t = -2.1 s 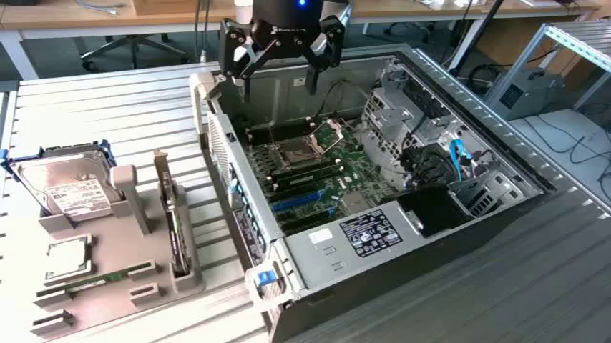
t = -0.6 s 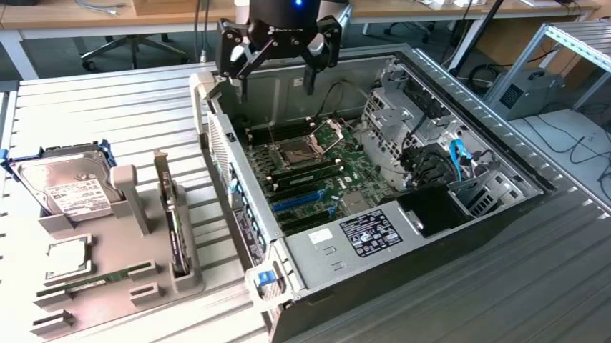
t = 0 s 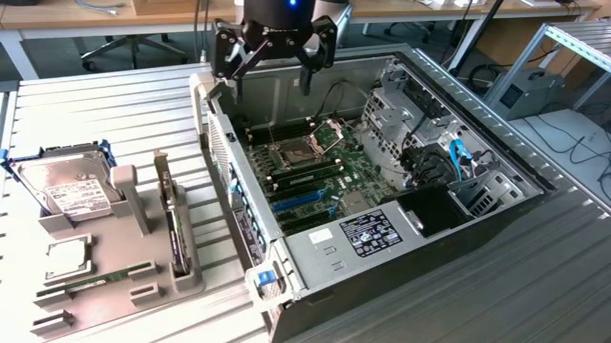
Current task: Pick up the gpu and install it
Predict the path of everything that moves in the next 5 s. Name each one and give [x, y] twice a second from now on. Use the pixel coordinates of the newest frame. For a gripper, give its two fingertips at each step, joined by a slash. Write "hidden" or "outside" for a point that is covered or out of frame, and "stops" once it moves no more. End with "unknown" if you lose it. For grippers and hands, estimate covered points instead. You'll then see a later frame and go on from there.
gripper: [301, 92]/[242, 99] [297, 93]/[238, 100] [291, 94]/[231, 101] [287, 94]/[226, 102] [286, 95]/[226, 103] [275, 100]/[231, 106] [258, 105]/[231, 109] [242, 109]/[227, 111] [225, 111]/[224, 111] [217, 113]/[217, 113] [214, 113]/[214, 113]

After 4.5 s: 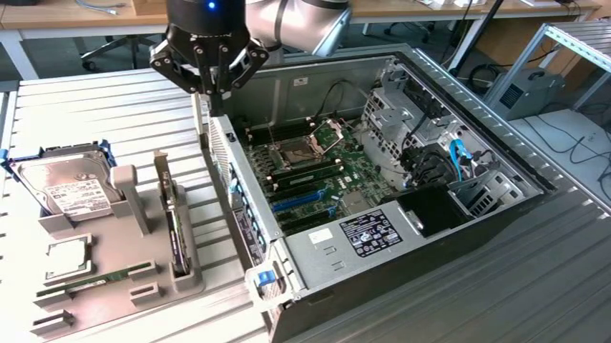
gripper: [217, 113]/[217, 113] [214, 113]/[214, 113] [211, 114]/[211, 114] [210, 114]/[209, 114] [208, 114]/[208, 114] [208, 114]/[207, 114] [206, 115]/[205, 115] [203, 115]/[203, 115] [201, 115]/[201, 116] stops

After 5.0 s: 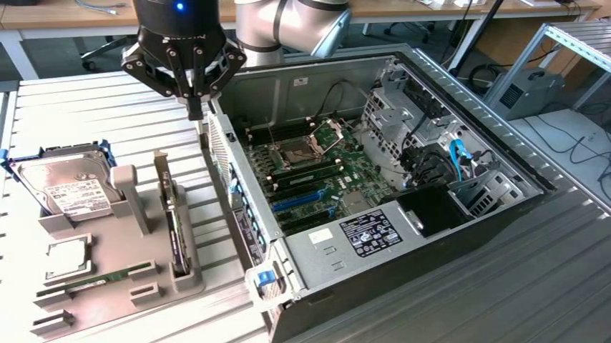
gripper: [198, 116]/[197, 116] [196, 116]/[196, 116] [195, 117]/[195, 117] [194, 117]/[194, 117] [193, 117]/[193, 117] [192, 117]/[192, 117] [192, 117]/[192, 117] [190, 118]/[189, 118] [188, 118]/[187, 118] [184, 119]/[184, 119] [180, 121]/[179, 121]

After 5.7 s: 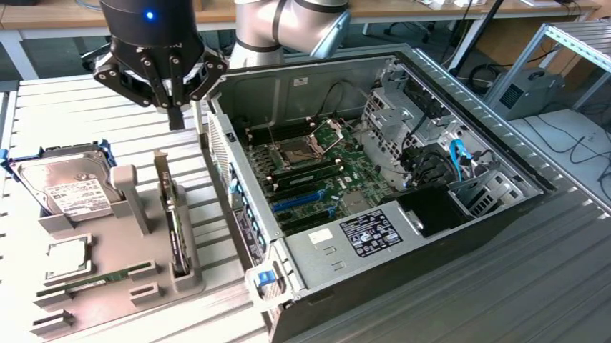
gripper: [179, 126]/[179, 126] [181, 131]/[180, 131] [182, 139]/[181, 139] [181, 144]/[180, 144] [179, 149]/[178, 149] [177, 152]/[176, 153] [175, 154]/[174, 154] [169, 157]/[168, 157] [168, 157]/[167, 157] [168, 157]/[167, 157] [177, 155]/[158, 159]

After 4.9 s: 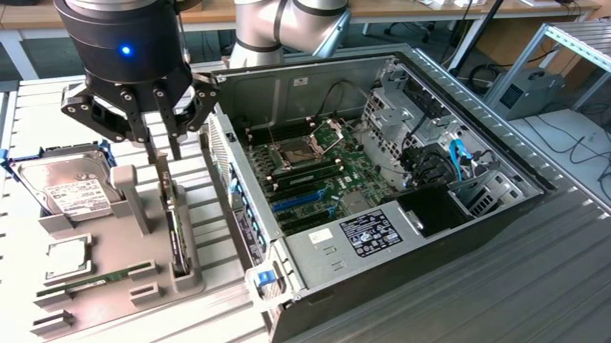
gripper: [174, 156]/[161, 158] [183, 154]/[152, 159] [185, 153]/[149, 160] [185, 155]/[149, 161] [186, 156]/[150, 163] [186, 158]/[150, 164] [186, 160]/[151, 166] stops

